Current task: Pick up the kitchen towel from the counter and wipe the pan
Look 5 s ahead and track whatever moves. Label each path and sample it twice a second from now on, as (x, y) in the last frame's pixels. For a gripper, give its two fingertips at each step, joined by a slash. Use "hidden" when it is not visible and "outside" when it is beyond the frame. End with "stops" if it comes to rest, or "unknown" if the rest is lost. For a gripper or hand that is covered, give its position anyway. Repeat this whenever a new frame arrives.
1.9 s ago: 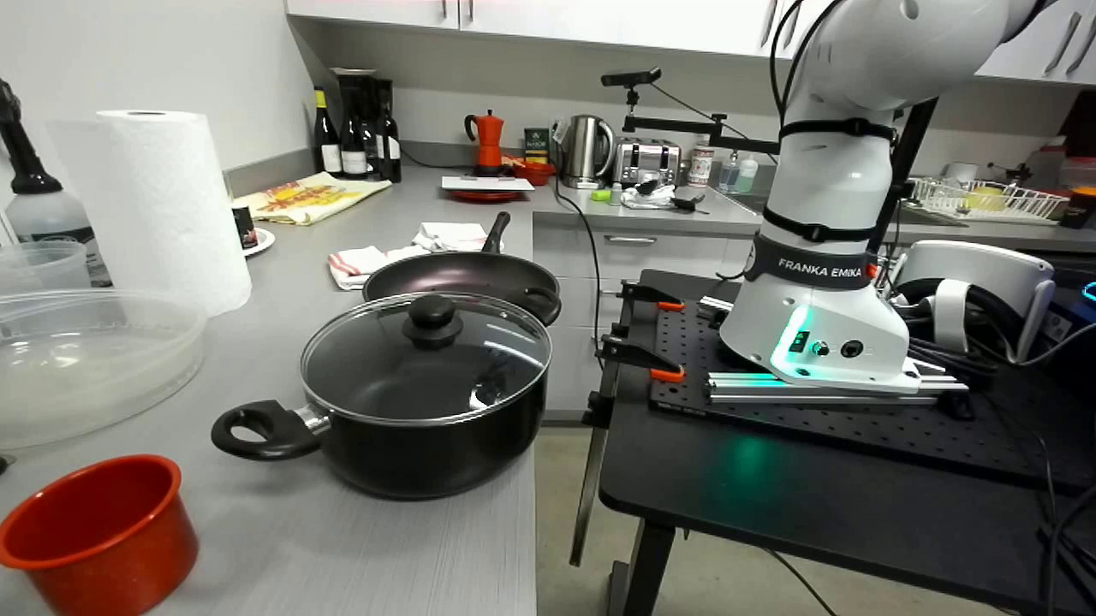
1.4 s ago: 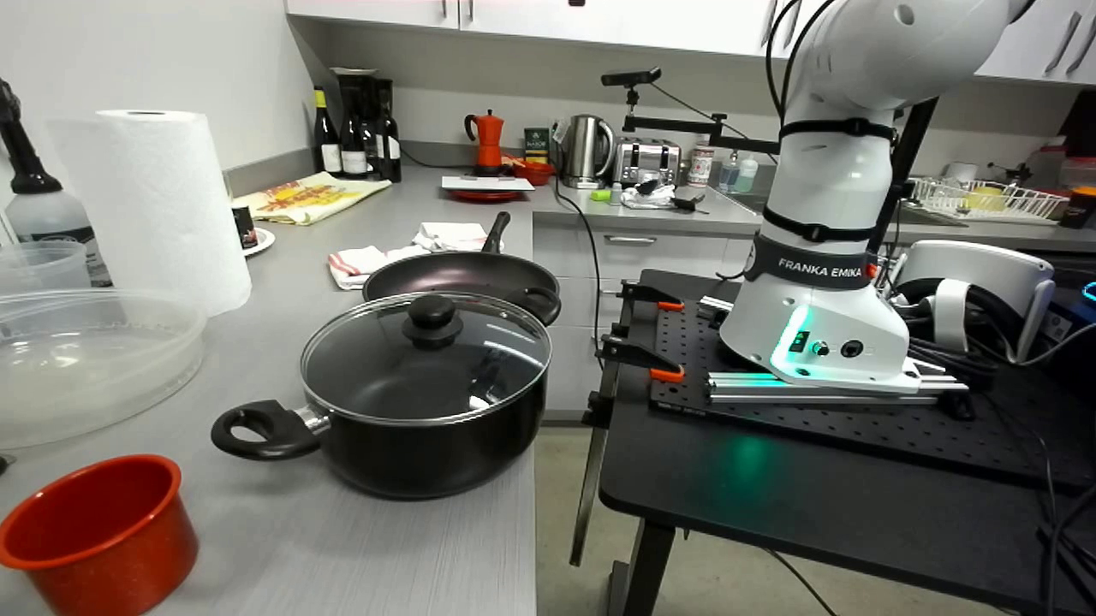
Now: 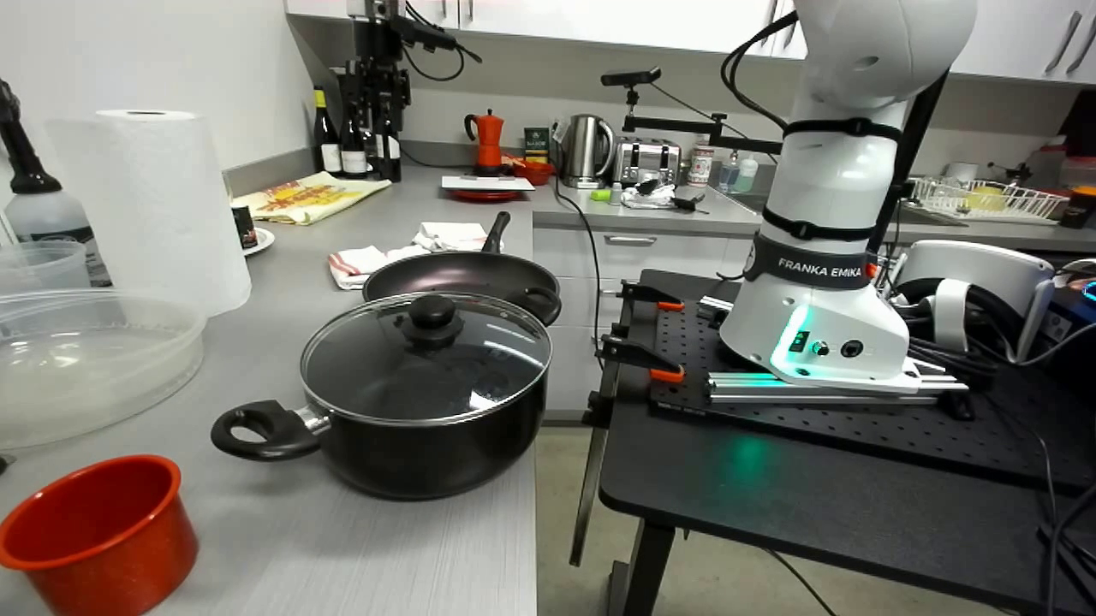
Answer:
gripper: (398, 130)/(370, 132) (383, 163)/(355, 169) (372, 203)/(344, 212) (372, 219)/(346, 233) (362, 236)/(335, 250) (360, 246)/(332, 260) (366, 259)/(340, 274) (365, 268)/(345, 280) (355, 275)/(350, 278) (334, 254)/(334, 254) (319, 232)/(314, 234)

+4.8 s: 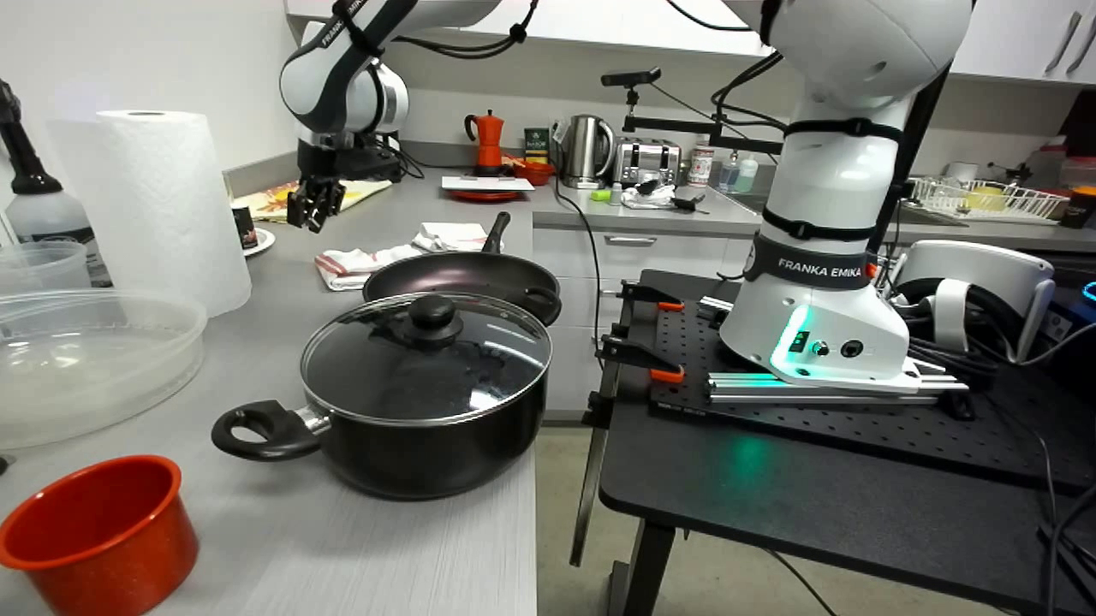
white towel with red stripes: (368, 267) (368, 267) (368, 267) (368, 267) (366, 267) (364, 267) (354, 251) (330, 206) (372, 193) (455, 224) (492, 249)
gripper: (316, 235)/(316, 235) (333, 235)/(318, 242) (354, 239)/(324, 252) (369, 258)/(341, 274) (368, 263)/(344, 278) (359, 267)/(350, 273) (351, 255)/(347, 258) (314, 186)/(308, 187) (345, 164)/(340, 165) (434, 204)/(431, 206) (479, 232)/(478, 235)

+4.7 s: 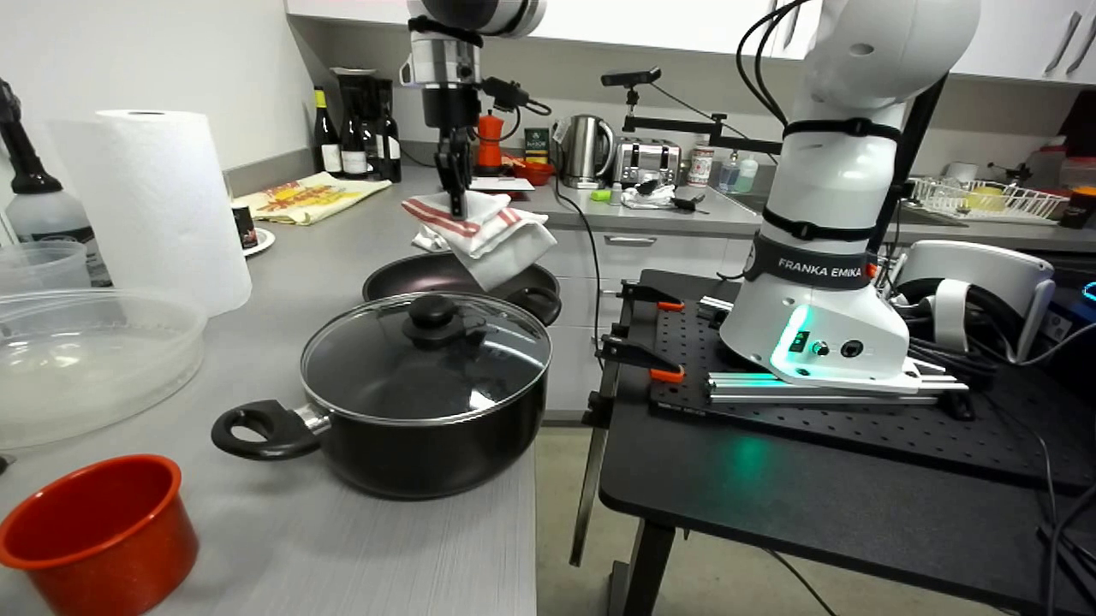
white towel with red stripes: (485, 236) (490, 255) (477, 273) (471, 279) (462, 282) (451, 287) (452, 302) (466, 307) (467, 290) (471, 273) (473, 272)
gripper: (460, 216)/(458, 218) (476, 238)/(474, 241) (460, 262)/(459, 266) (451, 277)/(451, 281) (442, 282)/(441, 286) (428, 294)/(427, 298) (428, 321)/(429, 326) (444, 325)/(445, 329) (450, 292)/(450, 296) (455, 264)/(454, 268) (458, 261)/(457, 264)

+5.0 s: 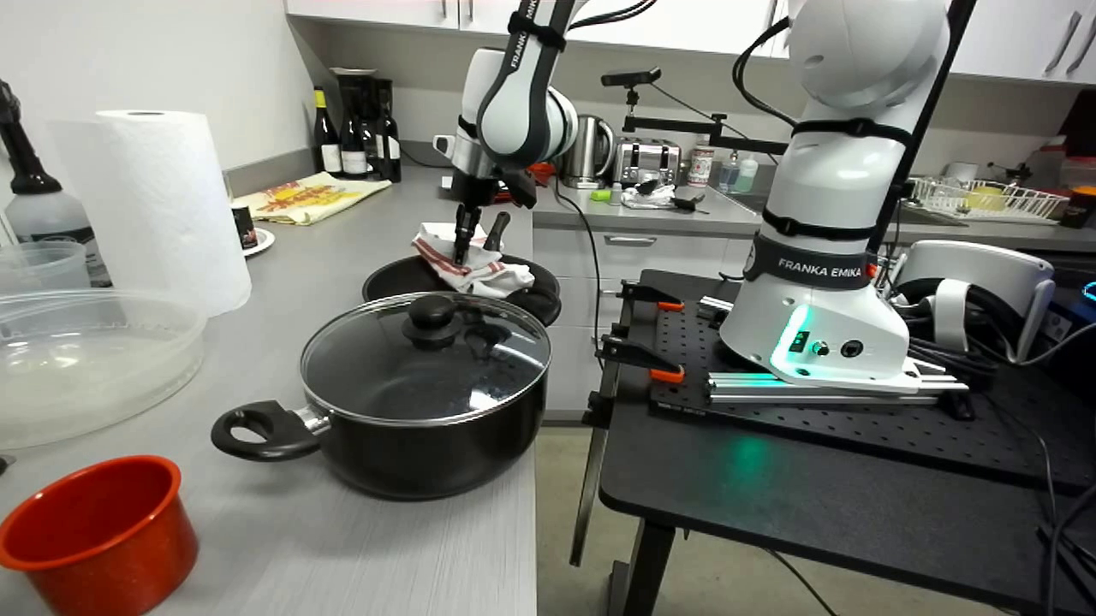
white towel with red stripes: (473, 272) (471, 278) (470, 289) (472, 301) (481, 307) (494, 300) (495, 291) (490, 284) (487, 286) (484, 295) (474, 297)
gripper: (458, 261)/(457, 264) (451, 275)/(451, 280) (449, 292)/(449, 296) (448, 310)/(449, 315) (463, 326)/(466, 330) (474, 310)/(475, 314) (477, 288)/(477, 292) (474, 276)/(474, 280) (471, 286)/(471, 290) (465, 304)/(466, 308) (459, 307)/(461, 311)

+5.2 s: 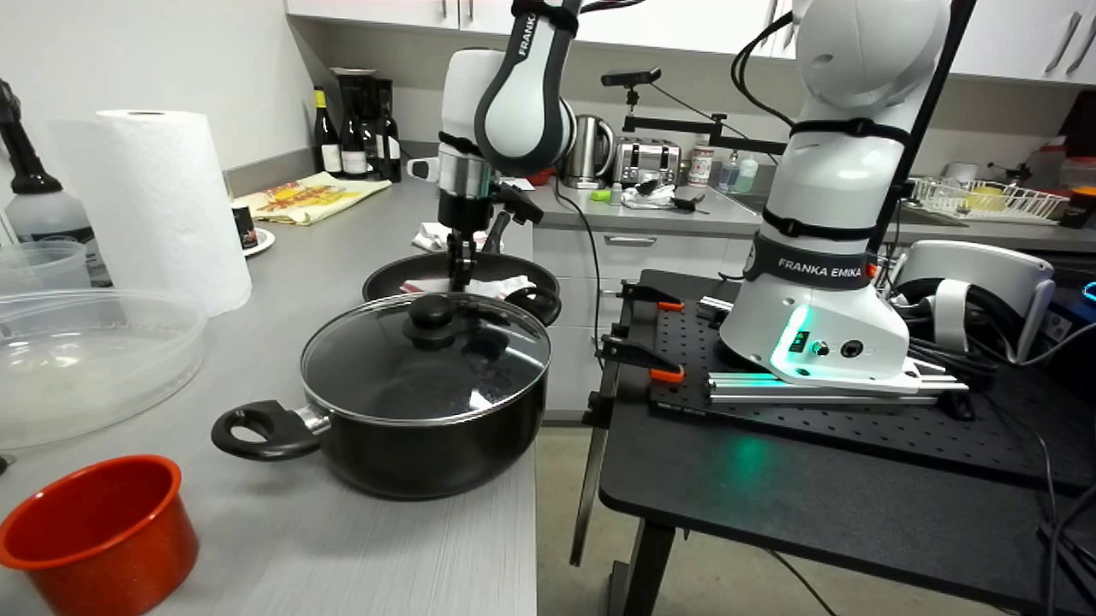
white towel with red stripes: (469, 296) (431, 253) (404, 186) (387, 165) (375, 175) (374, 205) (378, 229) (378, 241) (381, 247) (382, 253) (384, 255)
gripper: (452, 301)/(454, 305) (409, 237)/(409, 241) (382, 158)/(380, 161) (372, 133)/(368, 135) (359, 156)/(354, 158) (358, 186)/(353, 188) (363, 210)/(358, 212) (365, 224)/(360, 226) (369, 236)/(364, 238) (379, 248)/(375, 250) (384, 248)/(372, 254)

